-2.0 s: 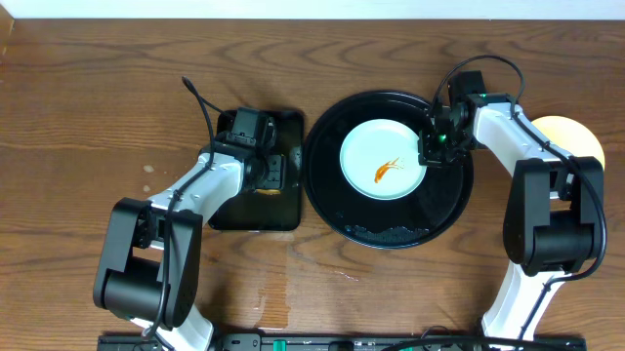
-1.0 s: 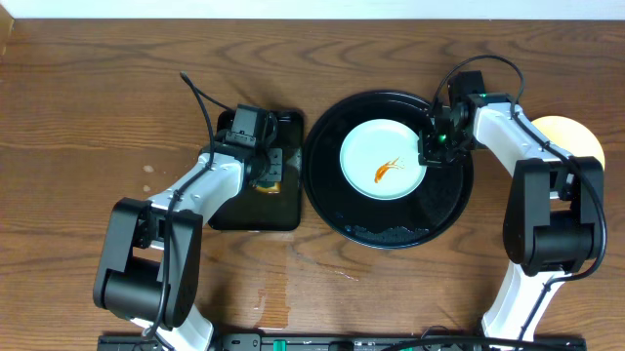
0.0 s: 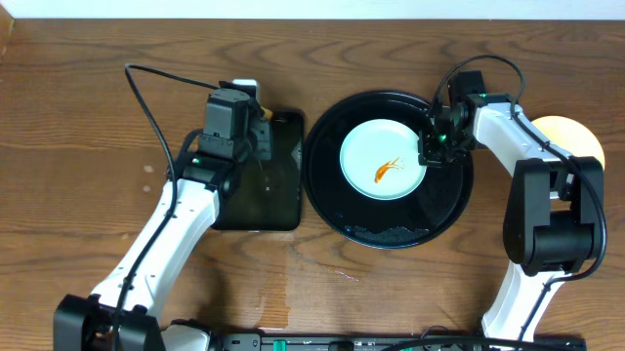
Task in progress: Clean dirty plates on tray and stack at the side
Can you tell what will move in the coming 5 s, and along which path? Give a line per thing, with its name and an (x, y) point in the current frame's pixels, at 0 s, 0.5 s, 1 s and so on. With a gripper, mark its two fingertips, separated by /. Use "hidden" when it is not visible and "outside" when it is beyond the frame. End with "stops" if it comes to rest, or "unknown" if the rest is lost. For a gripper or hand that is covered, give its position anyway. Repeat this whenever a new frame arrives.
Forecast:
pale green plate: (383, 159) (383, 159) (383, 159) (383, 159) (382, 160) (358, 176) (353, 180) stops
green and yellow sponge: (258, 127) (248, 101) (243, 91) (255, 144) (266, 149) (298, 144) (345, 162) (367, 177) (361, 181) (333, 182) (351, 192)
robot's left gripper: (253, 120)/(255, 120) (239, 81)/(242, 81) (236, 84)/(238, 83) (250, 136)/(252, 136) (260, 142)/(262, 142) (295, 132)/(297, 132) (348, 154)/(349, 154) (373, 171)/(375, 171) (354, 178)/(356, 177) (334, 163)/(336, 162) (353, 187)/(355, 187)
robot's right gripper: (421, 162)/(421, 162) (421, 162)/(421, 162) (421, 162)/(421, 162) (421, 162)/(421, 162) (421, 163)/(421, 163) (395, 172)/(395, 172) (389, 174)/(389, 174) stops

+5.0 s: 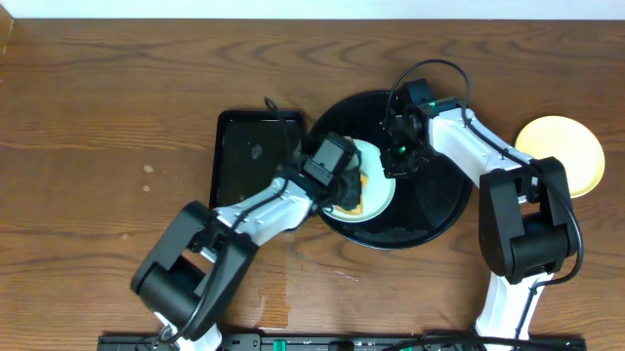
pale green plate: (353, 180) (351, 180) (350, 179) (350, 179) (351, 178) (351, 178) (351, 178) (355, 173) (369, 160) (399, 132) (400, 110)
green and yellow sponge: (351, 192) (337, 181) (331, 175) (336, 175) (296, 161) (260, 174) stops
robot's left gripper: (353, 187)/(355, 187) (329, 167)/(331, 167) (334, 173)/(336, 173) (335, 167)/(337, 167) (283, 150)/(285, 150) (257, 167)/(259, 167) (241, 164)/(262, 160) (232, 163)/(261, 157) stops
robot's right gripper: (389, 174)/(389, 174) (389, 175)/(389, 175) (388, 175)/(388, 175) (389, 175)/(389, 175) (389, 175)/(394, 175) (389, 175)/(394, 175) (389, 171)/(394, 171) (389, 163)/(389, 163) (408, 138)/(408, 138) (439, 101)/(439, 101) (434, 84)/(434, 84)

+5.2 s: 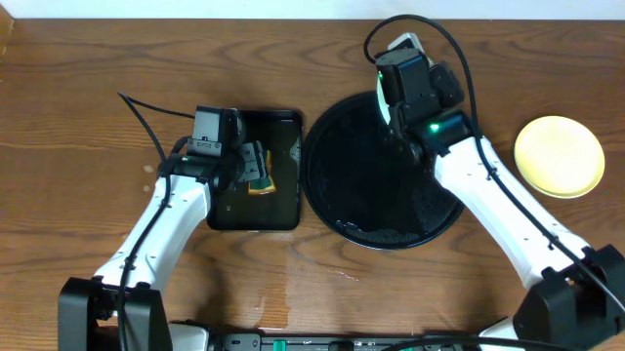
pale green plate: (396, 102) (403, 99) (461, 106) (512, 115) (520, 126) (505, 122) (503, 119) (502, 118) (500, 117) (501, 116) (516, 122)
robot's right gripper: (439, 73)/(439, 73) (445, 68)/(445, 68) (481, 94)/(481, 94) (586, 119)/(586, 119) outside (581, 125)/(591, 134) (541, 149)/(548, 156) (536, 143)/(543, 150) (538, 132)/(550, 143) (526, 141)/(533, 148) (531, 148)/(531, 148)

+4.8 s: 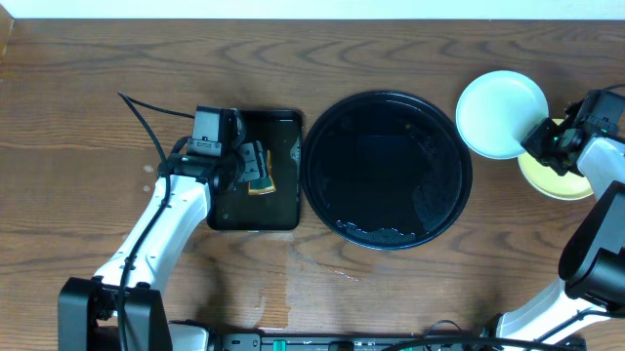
pale green plate: (502, 115) (533, 129) (558, 150) (562, 156) stops
robot's left gripper: (231, 164)/(262, 158) (231, 164)/(262, 158) (231, 164)/(262, 158) (231, 164)/(262, 159) (208, 194)/(245, 189) (193, 180)/(234, 175) (188, 203)/(236, 199) stops
robot's right gripper: (530, 144)/(530, 144) (561, 154)/(561, 154) (591, 167)/(600, 179) (537, 147)/(548, 156) (447, 148)/(488, 151) (457, 145)/(506, 147) (469, 171)/(524, 172) (467, 177)/(520, 178) (466, 179)/(519, 180) (470, 184)/(529, 180) (463, 195)/(521, 190)

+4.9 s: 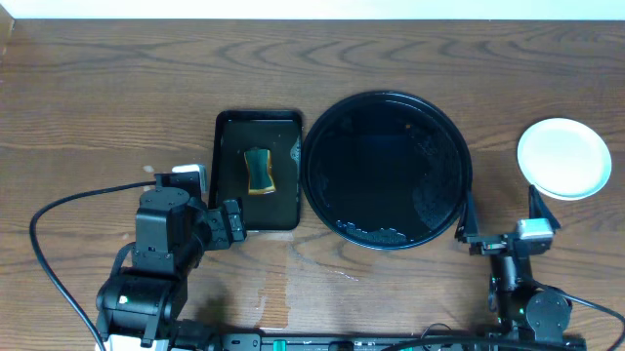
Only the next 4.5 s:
robot's left gripper: (190, 204)/(238, 200) (190, 204)/(238, 200) (190, 204)/(238, 200) (190, 205)/(239, 201) (178, 194)/(224, 188) (175, 196)/(223, 194) stops
robot's right gripper: (467, 192)/(526, 187) (457, 202)/(512, 196) stops

